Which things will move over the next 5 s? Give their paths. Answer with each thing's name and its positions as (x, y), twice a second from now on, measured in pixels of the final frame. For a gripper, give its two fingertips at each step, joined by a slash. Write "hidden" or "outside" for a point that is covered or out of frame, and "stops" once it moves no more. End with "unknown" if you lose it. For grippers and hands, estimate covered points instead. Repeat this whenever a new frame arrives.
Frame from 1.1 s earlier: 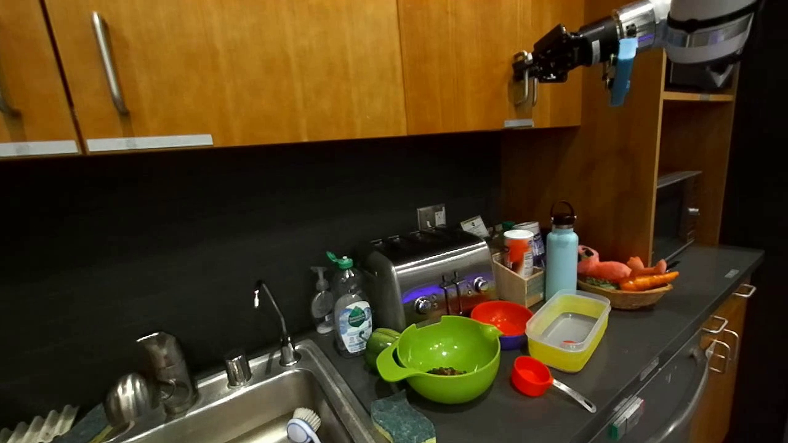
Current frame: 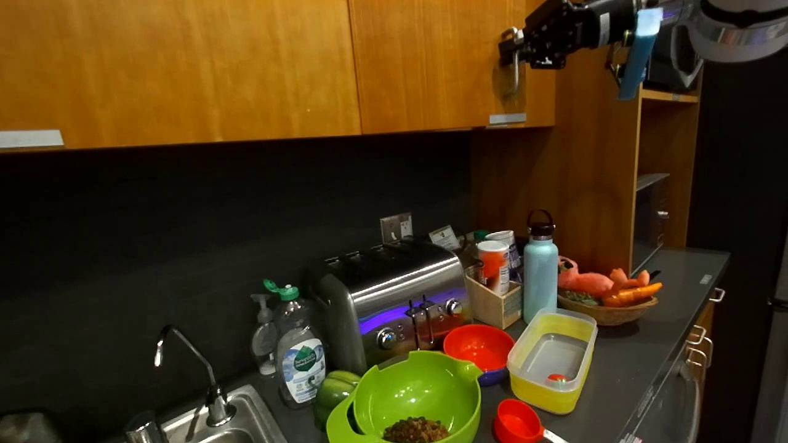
wooden cabinet door: (440, 64) (419, 63) (400, 61) (406, 61) (408, 60) (405, 60) (399, 59) (384, 58) (371, 57) (359, 57) (334, 49)
gripper: (501, 61)/(499, 52) (495, 41)/(495, 28) (492, 24)/outside (499, 13)/outside (503, 4)/outside outside outside outside outside outside outside

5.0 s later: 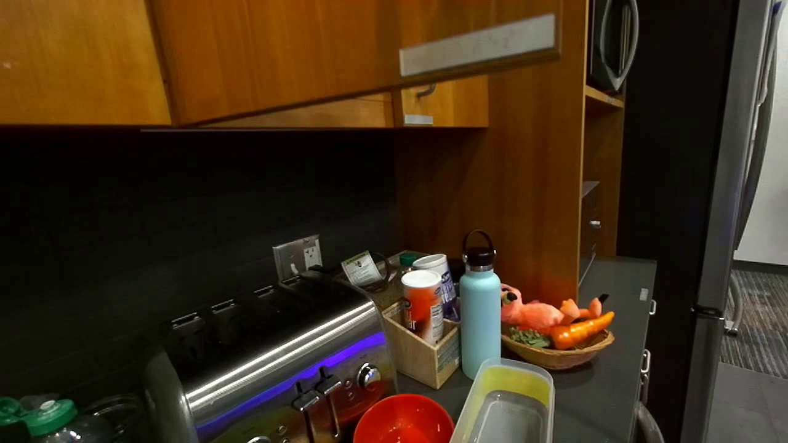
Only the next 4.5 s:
wooden cabinet door: (334, 49) (315, 46) (305, 44) (296, 43) stops

